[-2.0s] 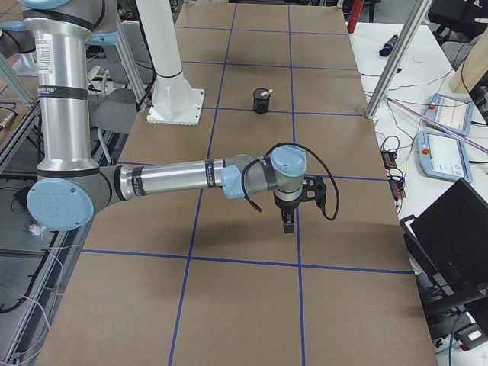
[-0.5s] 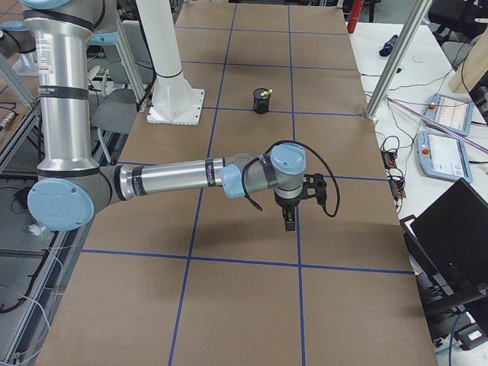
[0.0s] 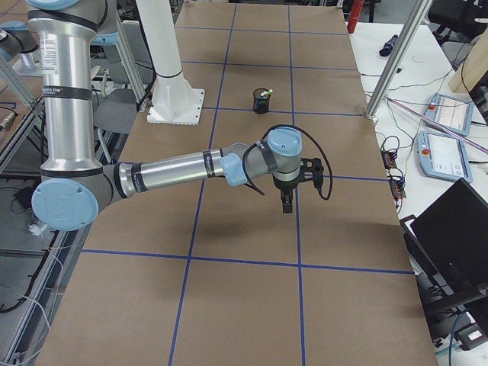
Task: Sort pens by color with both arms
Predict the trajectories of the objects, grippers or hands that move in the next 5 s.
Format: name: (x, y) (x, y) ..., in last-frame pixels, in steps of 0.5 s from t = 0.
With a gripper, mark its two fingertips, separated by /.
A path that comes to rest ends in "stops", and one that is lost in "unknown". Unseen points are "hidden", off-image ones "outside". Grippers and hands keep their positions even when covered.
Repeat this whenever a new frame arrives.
robot's right gripper: (286, 185)/(287, 209) (281, 151)/(281, 173) (274, 119)/(271, 138) (264, 93)/(258, 109) (257, 85)/(252, 98) (259, 85)/(255, 97) (260, 87)/(256, 98) (261, 90)/(258, 98) (263, 91)/(261, 99) stops

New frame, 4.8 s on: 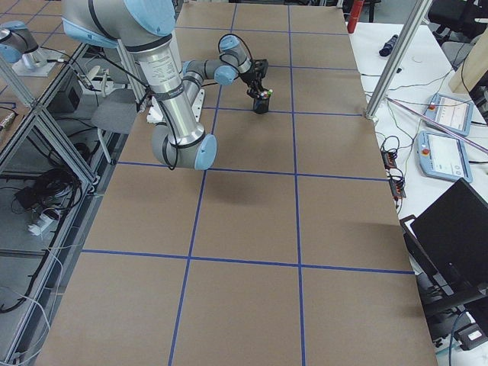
blue pen: (261, 101) (261, 101) (261, 101) (261, 100) (261, 97) (261, 91) (268, 90) (280, 95) (293, 100) (298, 106) (295, 114)
robot's right gripper: (263, 92)/(261, 100) (263, 93)/(261, 100) (263, 93)/(262, 98) (263, 94)/(262, 97) (263, 90)/(263, 93) (264, 81)/(263, 83) (274, 77)/(273, 80) (292, 87)/(292, 89) (307, 94)/(306, 96) (312, 103)/(312, 105) (309, 113)/(309, 116)

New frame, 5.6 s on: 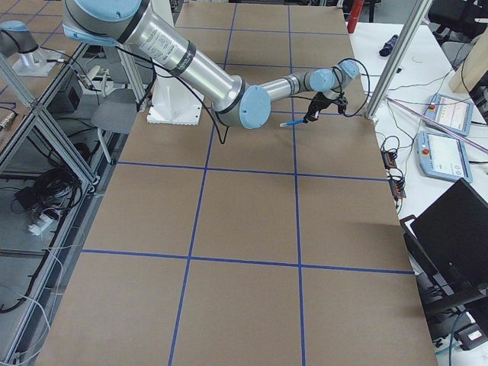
robot's left gripper: outside outside outside outside outside outside outside outside outside outside/(281, 4) (277, 28)/(280, 34)
robot's right gripper: (304, 120)/(304, 123) (302, 124)/(302, 126) (301, 125)/(301, 128) (303, 125)/(303, 128) (305, 126)/(305, 129) (308, 121)/(307, 131) (312, 110)/(312, 123) (308, 103)/(306, 118) (300, 100)/(297, 116) (292, 108)/(289, 124) (289, 116)/(286, 132)

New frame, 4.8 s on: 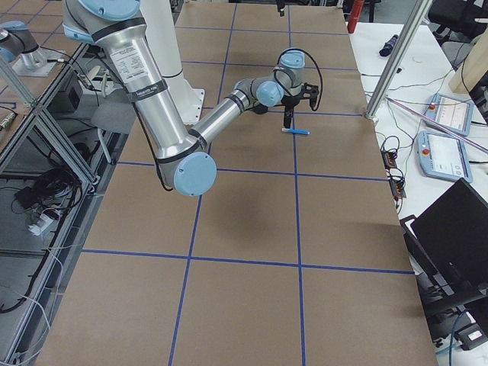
robot's left gripper: (279, 14)/(282, 19) (271, 40)/(274, 48) (273, 60)/(275, 70) (272, 72)/(273, 84) (270, 83)/(270, 96) (269, 88)/(268, 100) (267, 91)/(266, 101) (266, 93)/(265, 99) (265, 95)/(265, 97) (262, 85)/(262, 88) (261, 76)/(260, 79)
robot's right gripper: (290, 112)/(287, 128) (288, 123)/(286, 140) (285, 135)/(285, 152) (285, 144)/(285, 162) (285, 150)/(285, 168) stops

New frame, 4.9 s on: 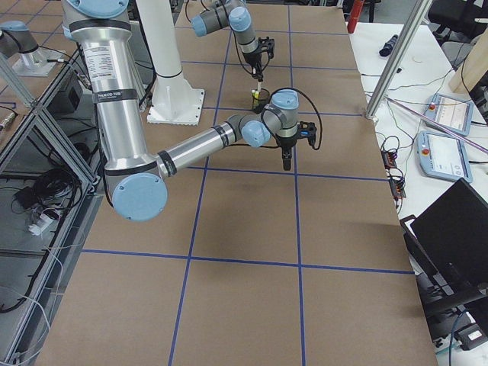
white marker with red cap: (258, 90) (268, 89) (278, 87) hidden hidden (300, 101) (302, 100) (304, 100) (308, 99) (315, 96) (321, 95)
robot's left gripper: (261, 77)/(260, 80) (267, 74)/(268, 76) (281, 76)/(282, 78) (288, 84)/(290, 86) (294, 92)/(297, 93) (302, 93)/(305, 94) (296, 90)/(299, 91) (296, 90)/(299, 91) (317, 85)/(320, 86) (322, 78)/(325, 78) (318, 84)/(320, 84)

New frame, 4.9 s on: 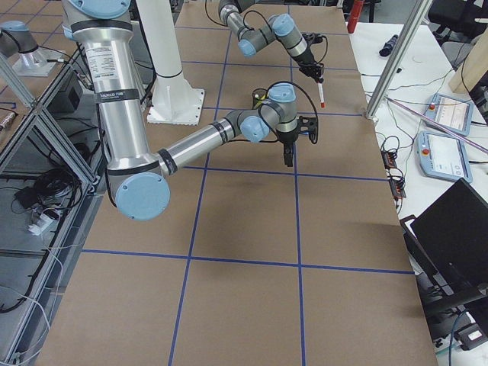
white marker with red cap: (321, 94) (319, 99) (317, 105) (314, 110) (308, 113) (303, 115) stops
robot's left gripper: (318, 83)/(321, 83) (320, 86)/(323, 87) (313, 97)/(315, 97) (309, 100)/(310, 101) (305, 100)/(309, 102) (301, 95)/(307, 99) (304, 74)/(307, 82) (301, 47)/(301, 55) (297, 31)/(296, 40) stops
robot's right gripper: (291, 149)/(290, 166) (291, 149)/(290, 166) (290, 150)/(289, 167) (290, 150)/(289, 167) (290, 150)/(289, 167) (290, 149)/(290, 166) (293, 142)/(292, 159) (290, 125)/(287, 141) (273, 102)/(268, 117) (259, 91)/(255, 106) (257, 88)/(256, 102)

